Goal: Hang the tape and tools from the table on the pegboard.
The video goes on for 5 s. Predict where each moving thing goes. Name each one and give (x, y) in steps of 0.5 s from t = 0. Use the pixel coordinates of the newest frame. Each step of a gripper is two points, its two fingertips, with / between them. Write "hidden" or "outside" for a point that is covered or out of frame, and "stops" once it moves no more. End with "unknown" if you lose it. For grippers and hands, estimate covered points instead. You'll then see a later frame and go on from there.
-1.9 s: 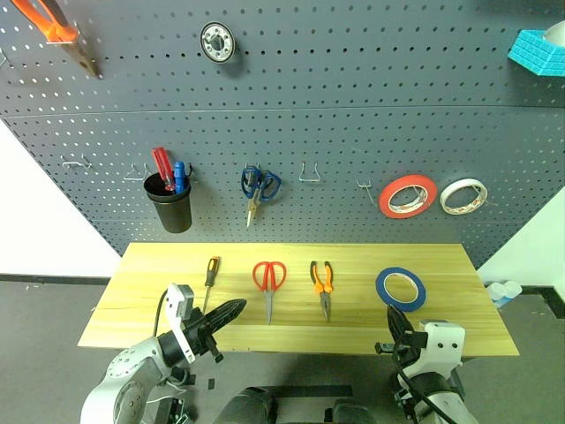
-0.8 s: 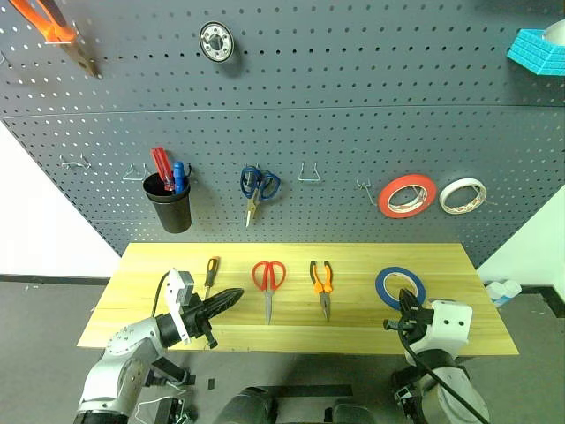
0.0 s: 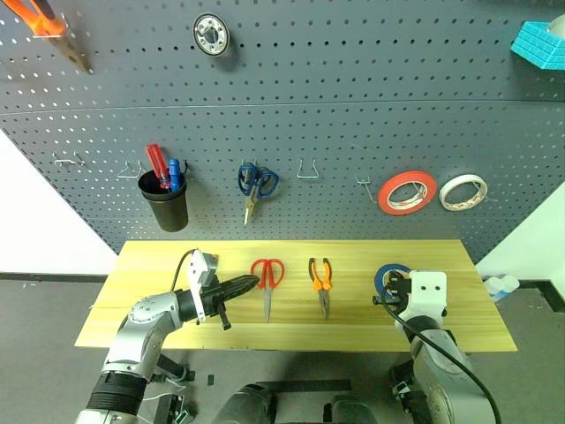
blue tape roll: (399, 285) (397, 282) (397, 278) (397, 274) (396, 268) (397, 264) (397, 260) (397, 260) (397, 261) (396, 265) (395, 268)
orange and black pliers: (321, 285) (320, 283) (319, 279) (319, 275) (317, 271) (317, 267) (317, 263) (316, 263) (317, 263) stops
red-handled scissors: (267, 284) (266, 281) (265, 278) (263, 275) (261, 271) (260, 267) (260, 263) stops
left gripper: (258, 276)/(260, 279) (261, 275)/(268, 287) (265, 271)/(276, 290) (269, 268)/(284, 293) (268, 268)/(284, 297) (266, 274)/(283, 304) (263, 279)/(282, 310) (263, 277)/(281, 309) stops
right gripper: (389, 272)/(394, 270) (373, 272)/(397, 267) (368, 275)/(396, 268) (363, 278)/(396, 269) (361, 278)/(395, 269) (363, 274)/(396, 266) (365, 270)/(397, 262) (360, 268)/(395, 260) (359, 268)/(391, 261) (364, 269)/(386, 264) (370, 271)/(382, 267)

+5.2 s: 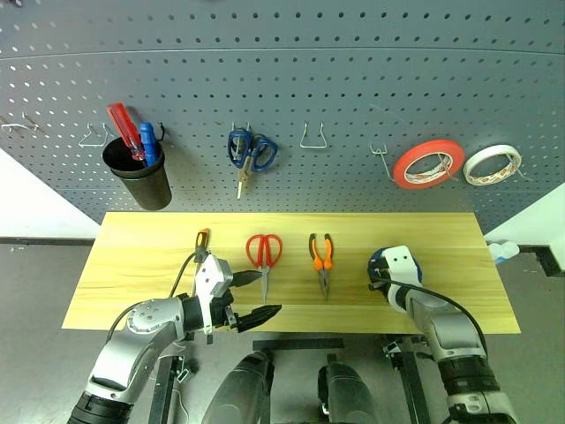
blue tape roll: (395, 269) (406, 275) (409, 264) (400, 236) (391, 207) (381, 191) (377, 184) (372, 178) (372, 172) (373, 168) (371, 167)
left gripper: (263, 273)/(282, 306) (267, 268)/(286, 300) (270, 264)/(288, 296) (271, 264)/(290, 295) (273, 264)/(292, 295) (272, 258)/(292, 289) (269, 243)/(291, 274) (266, 228)/(290, 259) (264, 221)/(290, 253) stops
right gripper: (372, 271)/(380, 269) (382, 279)/(390, 276) (384, 271)/(393, 268) (372, 245)/(382, 242) (359, 218)/(371, 215) (349, 203)/(361, 199) (346, 197)/(358, 193) (343, 191)/(355, 187) (343, 185)/(356, 181) (343, 181)/(356, 177) (341, 181)/(358, 175)

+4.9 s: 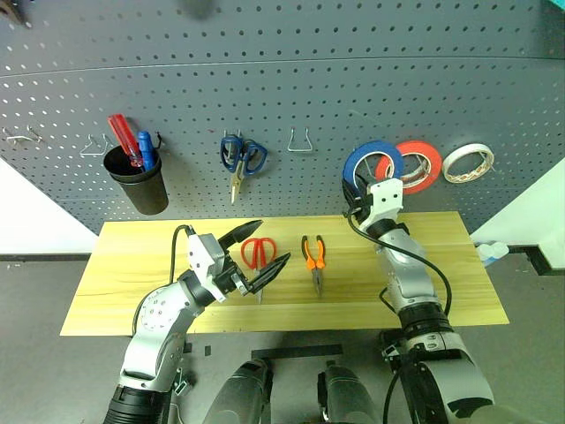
blue tape roll: (373, 166) (359, 170) (361, 171) (364, 167) (366, 162) (369, 157) (369, 155) (369, 151) (368, 150) stops
orange and black pliers: (315, 264) (315, 264) (315, 264) (315, 261) (316, 258) (316, 255) (316, 254) (314, 253) stops
red-handled scissors: (259, 264) (259, 264) (259, 264) (258, 261) (257, 258) (257, 254) (257, 254) (255, 252) stops
left gripper: (263, 221)/(291, 254) (263, 222)/(291, 254) (252, 248)/(277, 281) (240, 255)/(266, 286) (228, 263)/(256, 292) (219, 269)/(247, 297) (220, 273)/(249, 299) (222, 274)/(252, 300) (223, 276)/(253, 303) (223, 278)/(255, 305) (224, 281)/(256, 307)
right gripper: (343, 179)/(356, 174) (335, 187)/(369, 177) (335, 209)/(368, 197) (324, 222)/(355, 211) (312, 234)/(342, 224) (299, 245)/(330, 236) (291, 245)/(328, 236) (290, 244)/(328, 238) (290, 247)/(328, 241) (291, 249)/(328, 244) (290, 252)/(328, 246)

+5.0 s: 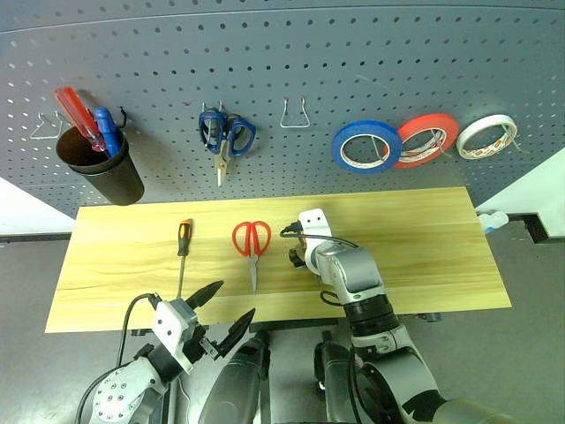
blue tape roll: (367, 147) (368, 145) (369, 143) (370, 143) (370, 149) (370, 155) (368, 160) stops
orange and black pliers: (313, 250) (309, 248) (309, 245) (313, 247) (320, 233) (326, 218) (331, 208) (320, 187) (328, 99) (301, 72) (300, 69)
left gripper: (224, 281)/(256, 307) (224, 281)/(257, 307) (226, 274)/(259, 300) (229, 265)/(260, 291) (222, 257)/(251, 283) (214, 248)/(243, 274) (207, 242)/(232, 269) (192, 239)/(215, 264) (182, 233)/(207, 257) (185, 236)/(210, 260) (181, 242)/(206, 269)
right gripper: (290, 252)/(328, 246) (301, 253)/(318, 247) (302, 249)/(318, 244) (307, 252)/(323, 246) (313, 239)/(330, 232) (318, 227)/(337, 218) (323, 217)/(343, 208) (311, 201)/(334, 185) (309, 114)/(341, 100) (282, 82)/(314, 70) (281, 74)/(314, 63)

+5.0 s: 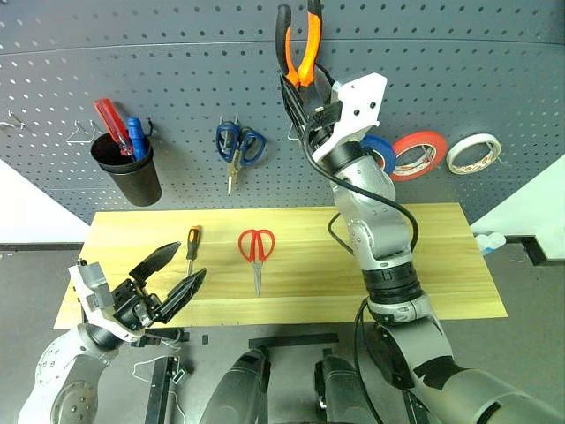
blue tape roll: (365, 159) (373, 154) (376, 153) (375, 150) (376, 153) (374, 153) (373, 159) stops
orange and black pliers: (300, 69) (305, 62) (303, 104) (307, 108) (309, 109) (310, 110) (310, 117) (309, 123) stops
left gripper: (181, 242)/(206, 269) (174, 245)/(200, 273) (175, 238)/(200, 268) (177, 239)/(201, 267) (191, 242)/(214, 270) (200, 238)/(220, 263) (208, 236)/(232, 249) (223, 244)/(249, 259) (224, 254)/(254, 266) (229, 258)/(261, 267) (234, 263)/(267, 269)
right gripper: (281, 74)/(314, 63) (286, 69)/(319, 58) (268, 69)/(319, 49) (268, 69)/(319, 49) (290, 87)/(339, 72) (311, 163)/(351, 130) (333, 240)/(364, 207) (331, 246)/(361, 213) (327, 242)/(359, 208) (332, 258)/(362, 223) (337, 275)/(365, 239)

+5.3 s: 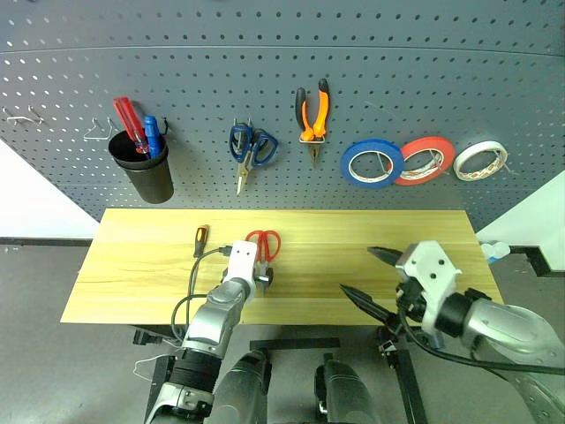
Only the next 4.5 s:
red-handled scissors: (263, 257) (264, 257) (263, 257) (263, 257) (264, 257) (264, 257) (263, 256) (262, 263) (268, 258) (281, 246)
left gripper: (237, 266)/(271, 269) (240, 264)/(278, 266) (242, 262)/(279, 263) (238, 262)/(274, 264) (240, 263)/(273, 264) (248, 264)/(270, 265) (259, 266)/(265, 267) (257, 272)/(263, 273) (262, 267)/(268, 268) (274, 255)/(279, 258)
right gripper: (340, 284)/(367, 248) (379, 305)/(405, 263) (381, 302)/(408, 260) (379, 299)/(407, 258) (376, 298)/(405, 256) (375, 295)/(405, 254) (375, 293)/(407, 252) (374, 290)/(406, 250) (374, 288)/(405, 248) (373, 286)/(403, 245)

